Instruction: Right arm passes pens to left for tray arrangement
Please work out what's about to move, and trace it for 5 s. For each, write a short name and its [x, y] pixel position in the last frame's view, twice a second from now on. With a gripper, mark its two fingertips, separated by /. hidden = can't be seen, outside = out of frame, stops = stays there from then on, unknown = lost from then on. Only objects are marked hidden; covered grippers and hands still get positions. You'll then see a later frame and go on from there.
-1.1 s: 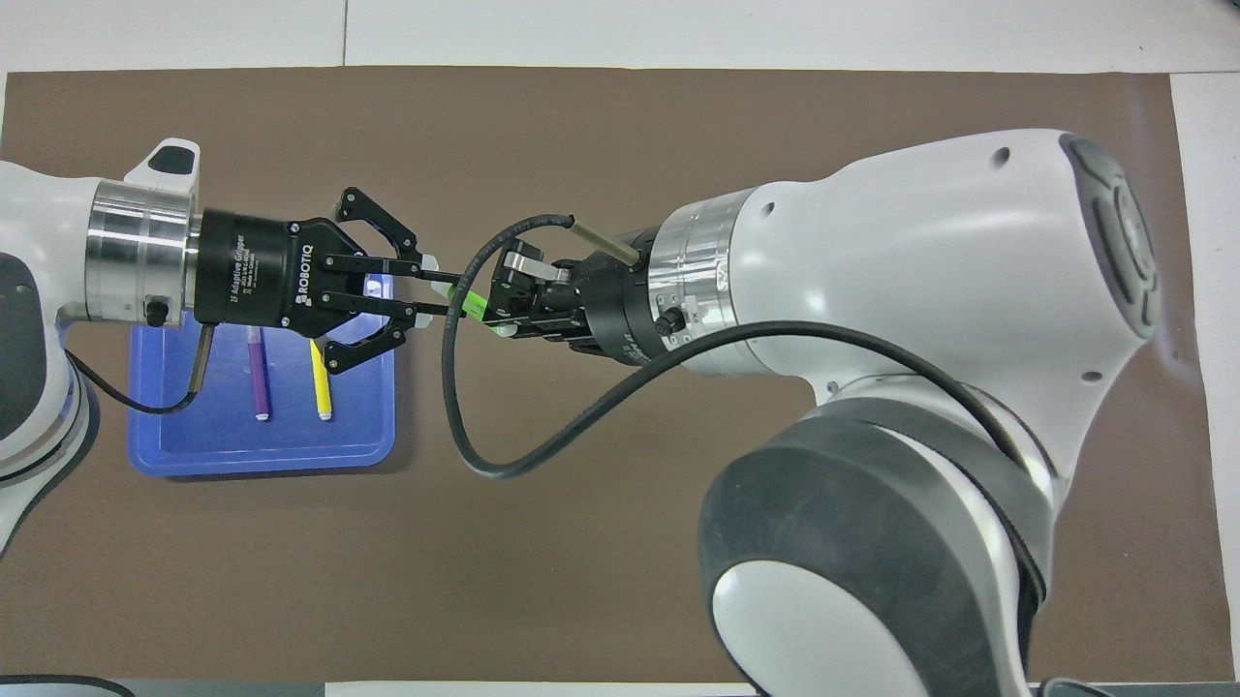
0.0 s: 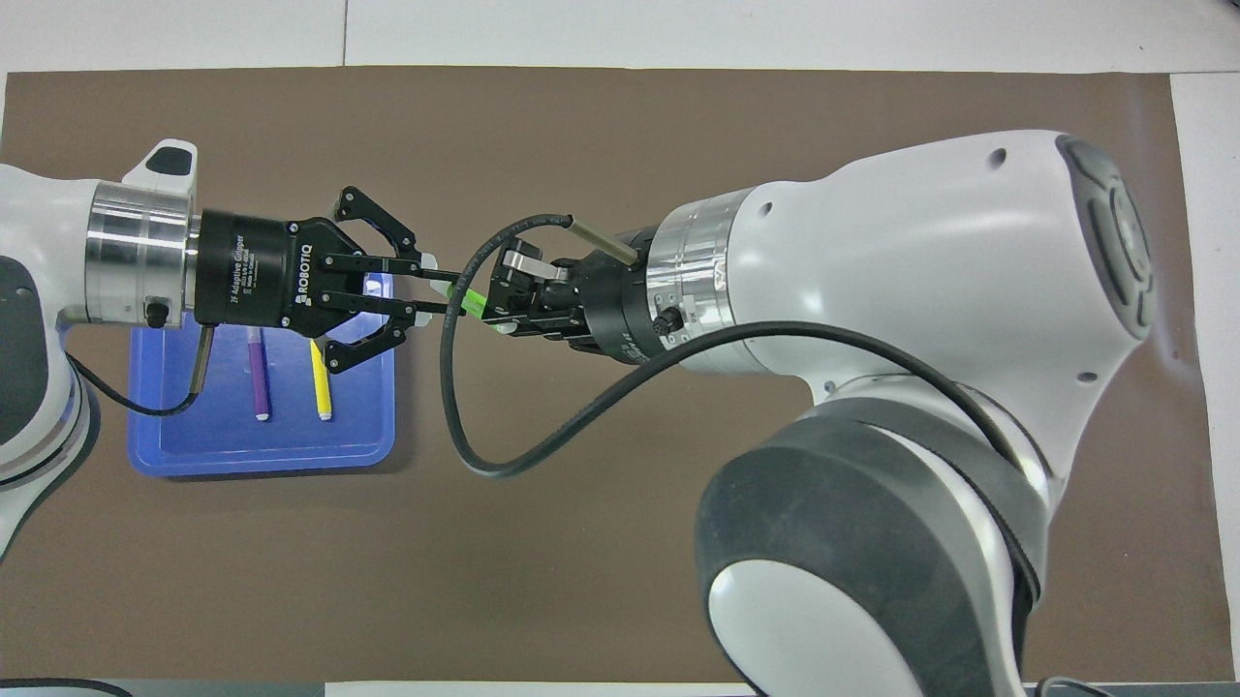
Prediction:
green pen: [471, 302] [485, 274] [460, 263] [376, 261] [294, 315] [243, 367] [213, 398] [223, 384] stops
robot's left gripper: [462, 278]/[459, 303] [455, 259]/[454, 280] [445, 248]/[445, 269] [351, 242]/[351, 262] [249, 304]/[246, 319] [207, 374]/[196, 382] [211, 371]/[198, 374] [222, 368]/[204, 370] [223, 321]/[148, 329] [215, 313]/[129, 318] [208, 311]/[118, 315]
robot's right gripper: [514, 318]/[497, 309] [534, 355]/[453, 318] [557, 351]/[460, 308] [665, 310]/[571, 274] [830, 254]/[738, 228] [878, 252]/[782, 240] [1058, 223]/[957, 222] [1182, 259]/[1071, 255] [1189, 281]/[1078, 276] stops

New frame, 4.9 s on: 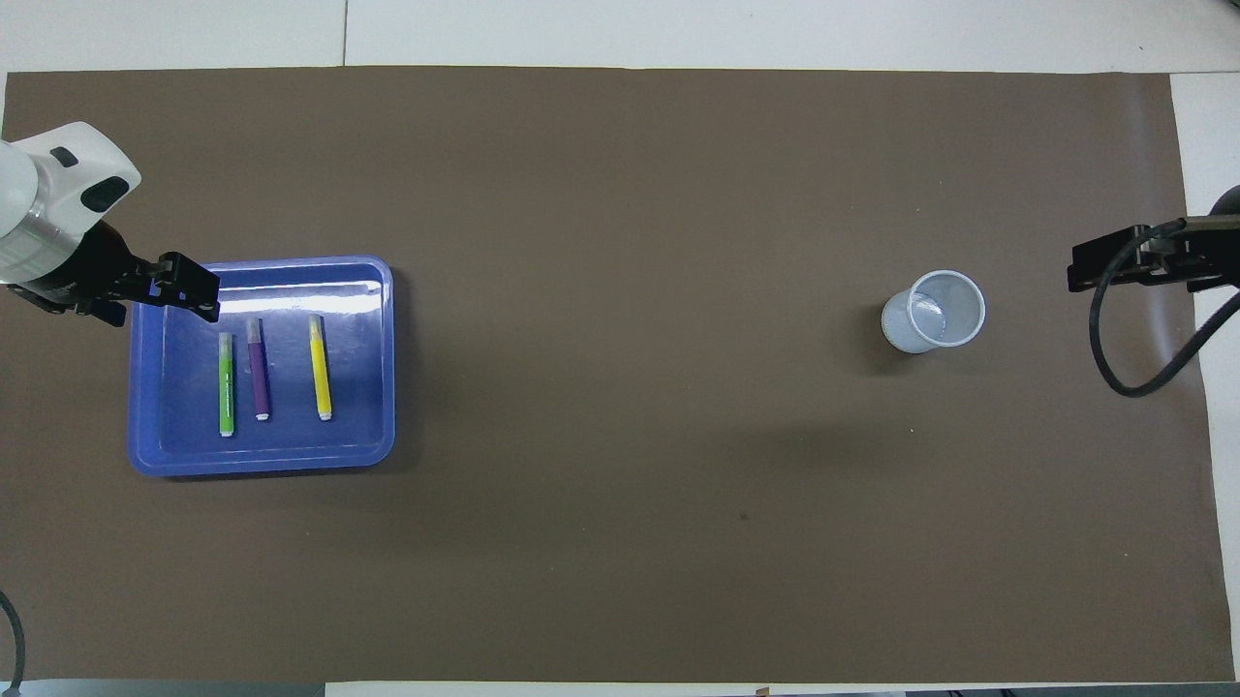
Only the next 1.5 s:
robot's left gripper: [208, 311]/[120, 315] [219, 342]/[118, 340] [181, 370]/[76, 375] [170, 321]/[59, 323]

